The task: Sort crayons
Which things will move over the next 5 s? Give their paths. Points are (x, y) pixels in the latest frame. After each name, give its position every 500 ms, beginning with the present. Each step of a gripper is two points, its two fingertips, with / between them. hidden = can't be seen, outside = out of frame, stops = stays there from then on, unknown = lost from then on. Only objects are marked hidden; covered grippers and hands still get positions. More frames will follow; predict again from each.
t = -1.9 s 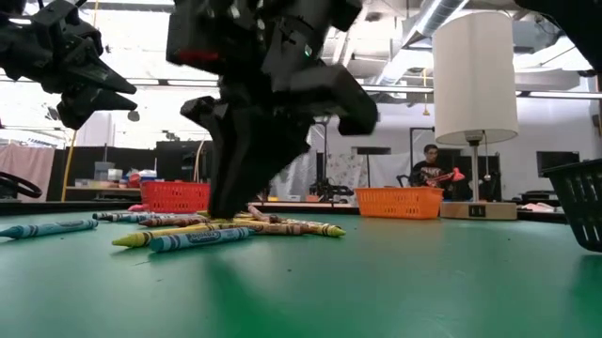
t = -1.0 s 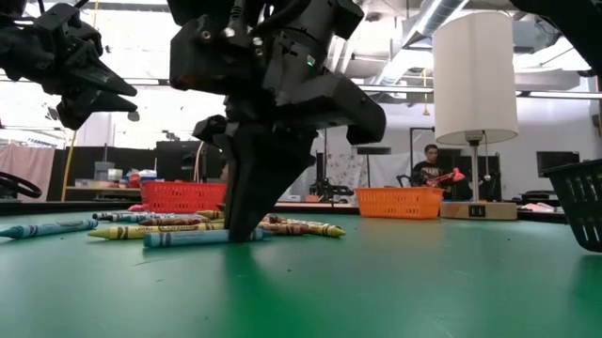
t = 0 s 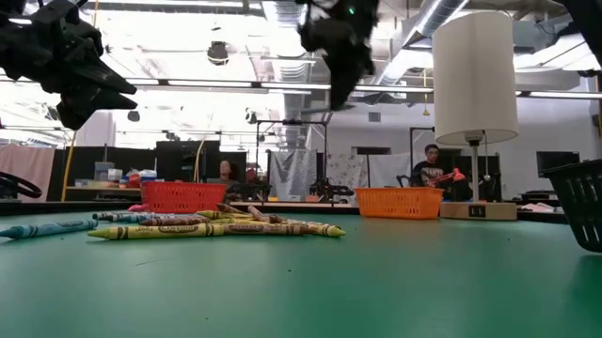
brown crayon: (258, 214) (258, 214) (258, 214) (258, 214) (258, 214) (258, 214) (258, 214) (261, 214) (266, 215) (257, 191) (245, 161)
brown crayon: (280, 221) (280, 221) (280, 221) (280, 221) (280, 221) (280, 221) (280, 221) (280, 221) (280, 221) (309, 221) (345, 221)
yellow crayon: (315, 228) (315, 228) (315, 228) (315, 228) (315, 228) (315, 228) (315, 228) (315, 228) (315, 228) (321, 228) (328, 229)
robot's right gripper: (335, 111)/(335, 111) (385, 154)/(385, 154) (393, 178)/(394, 178) (386, 177)/(394, 175) (284, 114)/(290, 118) (284, 180)/(293, 183) (246, 154)/(262, 163) (246, 202)/(264, 208) (258, 206)/(274, 210) (272, 214)/(279, 216) (270, 190)/(270, 190)

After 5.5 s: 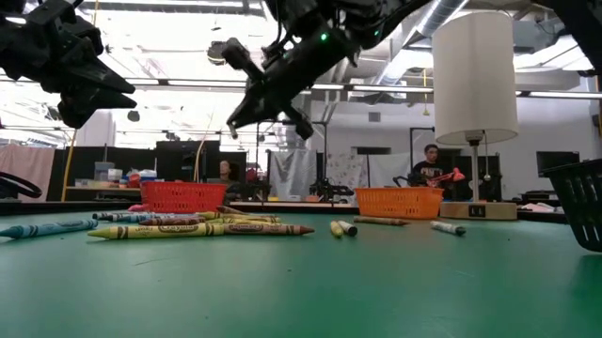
brown crayon: (233, 131) (200, 143) (190, 160) (195, 160) (203, 175) hidden hidden hidden hidden hidden hidden
brown crayon: (381, 221) (403, 220) (421, 219) (434, 219) stops
black crayon with gray wrapper: (448, 228) (480, 229) (502, 229) (515, 230) stops
robot's right gripper: (232, 124)/(232, 124) (194, 129)/(194, 129) (194, 159)/(194, 159) (186, 146)/(186, 146) (192, 163)/(194, 163) (191, 162)/(197, 160) (302, 82)/(309, 84) (414, 80)/(422, 81) (437, 144)/(447, 146) (430, 169)/(445, 171) (435, 206)/(447, 205)

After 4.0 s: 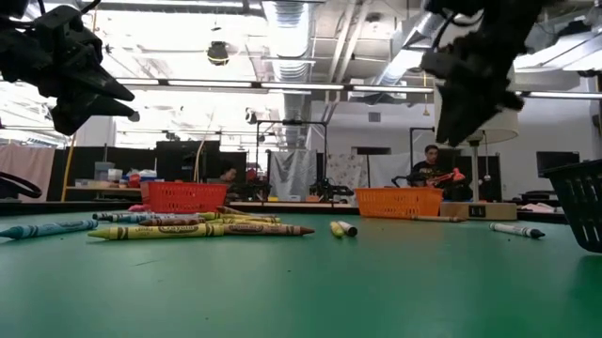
brown crayon: (438, 219) (438, 219) (438, 219) (438, 219) (436, 219) (436, 219) (426, 212) (409, 201) (368, 173) (282, 120) (222, 124)
robot's left gripper: (132, 113)/(133, 101) (134, 113)/(136, 103) (133, 115)/(135, 104) (132, 117)/(134, 107) (132, 117)/(134, 107) (132, 117)/(134, 107) (131, 120)/(133, 110) (131, 120)/(134, 111) (132, 120)/(134, 110) (146, 88)/(147, 76) (146, 85)/(148, 73)
robot's right gripper: (437, 144)/(447, 146) (430, 169)/(445, 171) (435, 206)/(447, 205) (446, 227)/(451, 227) (440, 212)/(440, 212) (445, 203)/(450, 203) (447, 213)/(454, 209) (451, 225)/(452, 224) (381, 181)/(381, 181) (281, 102)/(281, 102) (217, 123)/(217, 123)

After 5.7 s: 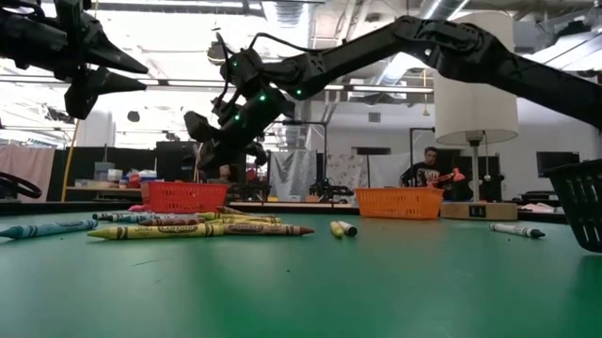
black crayon with gray wrapper: hidden hidden hidden hidden hidden hidden hidden hidden hidden (239, 142) (254, 66)
robot's left gripper: (146, 86)/(147, 73) (146, 86)/(147, 73) (146, 85)/(147, 73) (146, 86)/(147, 73) (144, 90)/(145, 77) (144, 92)/(145, 79) (144, 93)/(144, 80) (144, 93)/(144, 81) (144, 93)/(144, 81) (150, 65)/(150, 63) (155, 91)/(155, 91)
robot's right gripper: (201, 166)/(201, 166) (205, 165)/(212, 167) (214, 137)/(224, 139) (213, 123)/(218, 125) (203, 177)/(207, 177) (210, 197)/(213, 197) (221, 214)/(224, 212) (232, 221)/(234, 220) (238, 222)/(238, 222) (233, 152)/(233, 152) (289, 17)/(289, 17)

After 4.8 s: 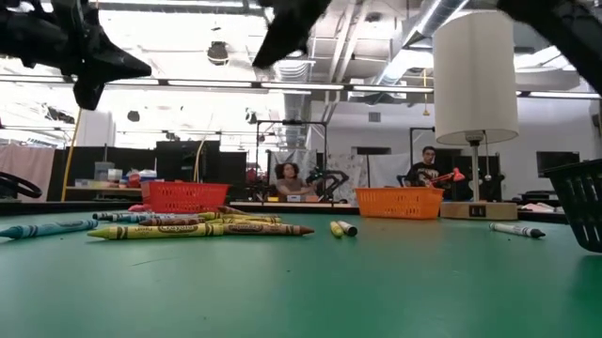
robot's left gripper: (151, 74)/(151, 74) (139, 67)/(139, 67) (121, 51)/(121, 51) (118, 71)/(118, 71) (132, 79)/(132, 79) (137, 85)/(137, 85) (125, 117)/(125, 117) (135, 122)/(135, 122) (132, 125)/(132, 125) (132, 120)/(132, 120) (127, 128)/(127, 128)
robot's right gripper: (255, 66)/(255, 66) outside outside outside outside outside outside outside (501, 143)/(512, 148) (490, 183)/(517, 185) (498, 219)/(525, 216)

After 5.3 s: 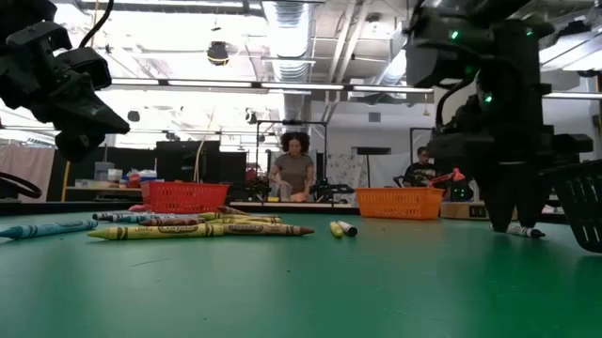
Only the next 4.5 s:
black crayon with gray wrapper: (516, 230) (515, 231) (485, 218) (538, 116) hidden hidden hidden hidden hidden hidden
robot's left gripper: (126, 131)/(126, 131) (125, 134)/(125, 134) (125, 132)/(125, 132) (131, 122)/(131, 122) (131, 122)/(131, 122) (131, 123)/(131, 123) (132, 125)/(132, 125) (140, 119)/(140, 119) (143, 61)/(143, 61) (142, 83)/(142, 83)
robot's right gripper: (506, 230)/(529, 226) (500, 239)/(509, 237) (479, 217)/(479, 217) (537, 116)/(537, 116) outside outside outside outside/(568, 18) outside (277, 62)/(281, 69)

